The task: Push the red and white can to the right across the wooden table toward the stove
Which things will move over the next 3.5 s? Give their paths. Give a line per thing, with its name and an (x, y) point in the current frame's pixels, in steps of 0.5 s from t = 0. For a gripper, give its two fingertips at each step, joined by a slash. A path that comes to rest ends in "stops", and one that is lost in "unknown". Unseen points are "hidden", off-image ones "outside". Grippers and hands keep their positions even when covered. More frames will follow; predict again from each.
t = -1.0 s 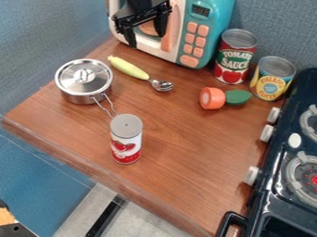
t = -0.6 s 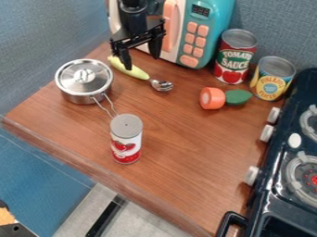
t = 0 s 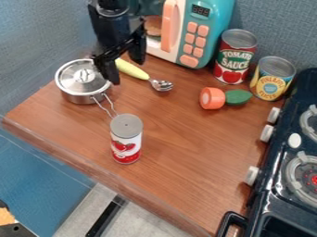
red and white can: (126, 139) (126, 139) (126, 139) (126, 139) (127, 139) (154, 142) (181, 144) (208, 147)
black robot gripper: (115, 84)/(140, 64) (106, 112)/(122, 86) (90, 127)/(96, 97) (90, 137)/(98, 107) (105, 152)/(113, 120) (131, 155)/(140, 124) (157, 158)/(167, 127) (183, 161)/(195, 130)

